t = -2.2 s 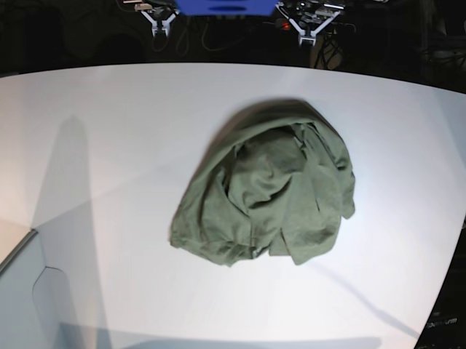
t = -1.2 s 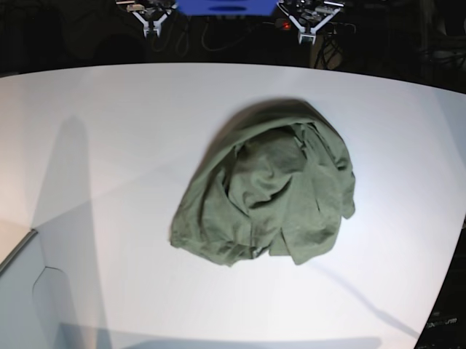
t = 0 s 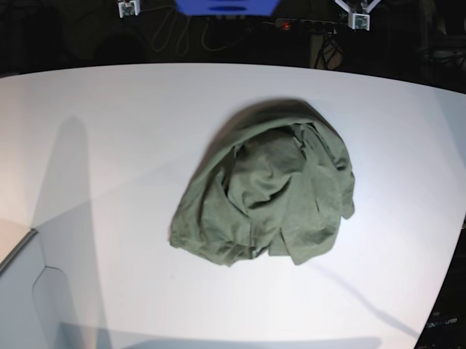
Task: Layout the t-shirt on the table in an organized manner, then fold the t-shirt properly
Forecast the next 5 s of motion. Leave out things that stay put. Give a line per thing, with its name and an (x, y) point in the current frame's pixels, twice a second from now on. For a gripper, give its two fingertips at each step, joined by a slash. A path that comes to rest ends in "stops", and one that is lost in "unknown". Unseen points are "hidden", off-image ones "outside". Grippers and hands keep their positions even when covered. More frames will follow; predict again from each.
green t-shirt: (269, 189) (269, 189) (269, 189) (269, 189) (270, 188) (273, 186) (281, 179) (287, 175) (288, 175) (262, 192) (243, 181)
robot's left gripper: (342, 15)/(342, 15) (354, 57)/(354, 57) (404, 137)/(387, 141) (384, 178)/(367, 188) (360, 181)/(343, 189) (352, 175)/(351, 175) (390, 155)/(389, 155) (393, 136)/(392, 136) (392, 135)/(391, 135) (382, 135)/(381, 136) (378, 140)/(377, 141)
robot's right gripper: outside (100, 50)/(99, 50) (94, 109)/(93, 109) (103, 120)/(83, 121) (104, 121)/(83, 122) (102, 143)/(80, 143) (161, 217)/(135, 224) (183, 228)/(159, 234) (184, 220)/(182, 220) (99, 200)/(98, 200) (81, 147)/(76, 146)

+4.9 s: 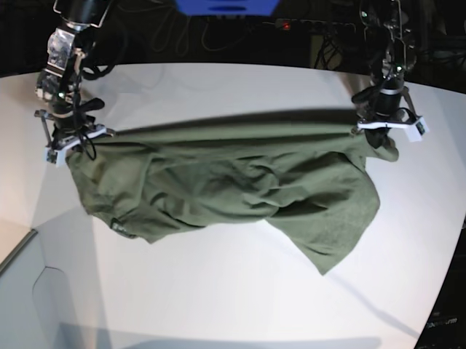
green t-shirt: (242, 182) (250, 177) (250, 177) (250, 177) (244, 169) (239, 151) (237, 149) (237, 149) (236, 152) (231, 160) (229, 165)
robot's left gripper: (378, 143)/(377, 143) (376, 130)/(375, 130) (376, 129)/(375, 130) (378, 137)/(377, 138) (393, 122)/(392, 123) (389, 96)/(383, 101) (420, 133)/(403, 149) (416, 182)/(399, 197) (413, 177)/(397, 193) stops
robot's right gripper: (80, 153)/(79, 152) (99, 181)/(71, 176) (122, 186)/(96, 185) (101, 188)/(100, 188) (69, 142)/(68, 142) (92, 97)/(87, 97) (75, 154)/(49, 151) (116, 217)/(92, 219) (135, 209)/(117, 211) (116, 239)/(114, 239) (74, 266)/(72, 265)

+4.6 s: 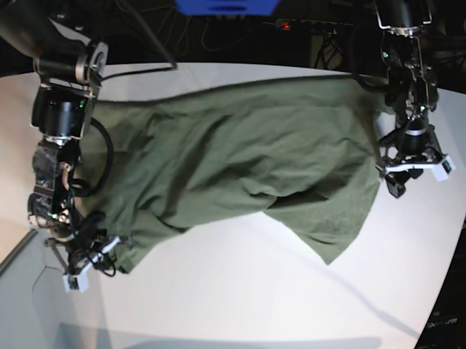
green t-shirt: (230, 161) (228, 166) (226, 171) (236, 164) (253, 150) (258, 145) (258, 145) (258, 146) (250, 161) (240, 183) (241, 187)
robot's left gripper: (413, 176)/(397, 192) (412, 181)/(397, 197) (359, 203)/(341, 216) (360, 195)/(359, 195) (397, 171)/(397, 172) (396, 172)/(396, 172) (397, 169)/(396, 169) (396, 167)/(395, 167) (397, 172)/(397, 172) (403, 213)/(403, 213) (417, 221)/(400, 236)
robot's right gripper: (107, 261)/(105, 261) (67, 242)/(65, 241) (82, 218)/(80, 218) (76, 207)/(74, 207) (98, 158)/(96, 158) (63, 179)/(36, 183) (179, 205)/(156, 225) (191, 195)/(177, 204) (181, 278)/(179, 279) (163, 320)/(161, 321) (165, 294)/(137, 301)

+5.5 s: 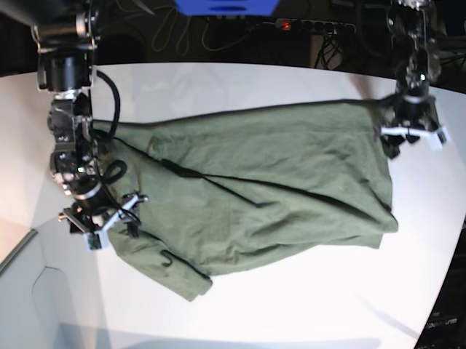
green t-shirt: (243, 191) (243, 191) (245, 189) (248, 187) (247, 187) (241, 185) (242, 169) (240, 168) (240, 168) (237, 168) (233, 168)
robot's left gripper: (408, 146)/(390, 158) (381, 130)/(377, 133) (411, 132)/(410, 133) (411, 135)/(411, 136) (411, 133)/(410, 134) (415, 134)/(414, 135) (404, 119)/(403, 119) stops
robot's right gripper: (135, 237)/(106, 242) (101, 195)/(69, 198) (98, 138)/(68, 146) (118, 118)/(88, 127) (117, 120)/(112, 122) (87, 121)/(85, 122) (99, 102)/(88, 106) (100, 119)/(73, 129) (118, 126)/(93, 136) (105, 159)/(103, 160) (96, 195)/(77, 200)

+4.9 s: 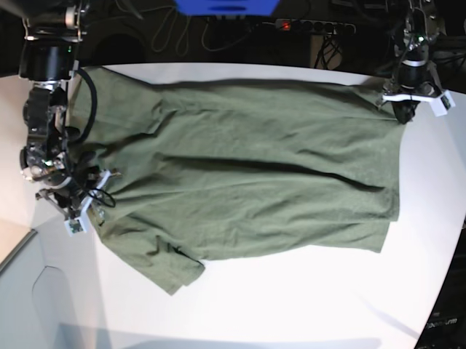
green t-shirt: (233, 168) (232, 167) (231, 167) (229, 167) (233, 168) (246, 161) (239, 180) (245, 227) (252, 267) (248, 296) (236, 279)
robot's left gripper: (405, 118)/(404, 118) (404, 118)/(403, 118) (404, 118)/(404, 119) (406, 114)/(405, 115) (420, 127)/(419, 128) (447, 112)/(446, 112) (449, 130)/(448, 131) outside outside outside outside
robot's right gripper: (101, 200)/(90, 203) (86, 144)/(60, 151) (94, 105)/(69, 111) (93, 101)/(91, 102) (58, 110)/(55, 110) (89, 82)/(87, 83) (72, 105)/(69, 105) (52, 218)/(49, 218) (19, 323)/(16, 323) outside outside

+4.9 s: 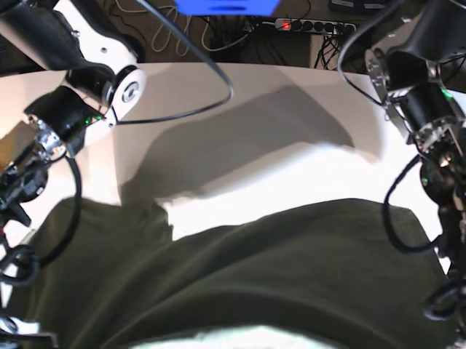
green t-shirt: (236, 282) (237, 272) (235, 264) (230, 254) (229, 252) (229, 252) (229, 251) (228, 245) (215, 216) (218, 198) (216, 202)
robot's left gripper: outside outside (406, 334)/(405, 334) (425, 314)/(401, 335) (406, 228)/(383, 246) (395, 184)/(372, 200) (373, 192)/(372, 193) (372, 183)/(371, 184) (395, 194)/(395, 194) (399, 156)/(398, 156) (401, 163)/(400, 164)
robot's right gripper: outside outside outside outside (121, 274)/(96, 276) (105, 221)/(80, 225) (123, 203)/(98, 206) (129, 196)/(111, 197) (40, 180)/(40, 180) (73, 163)/(72, 163) (79, 181)/(78, 181)

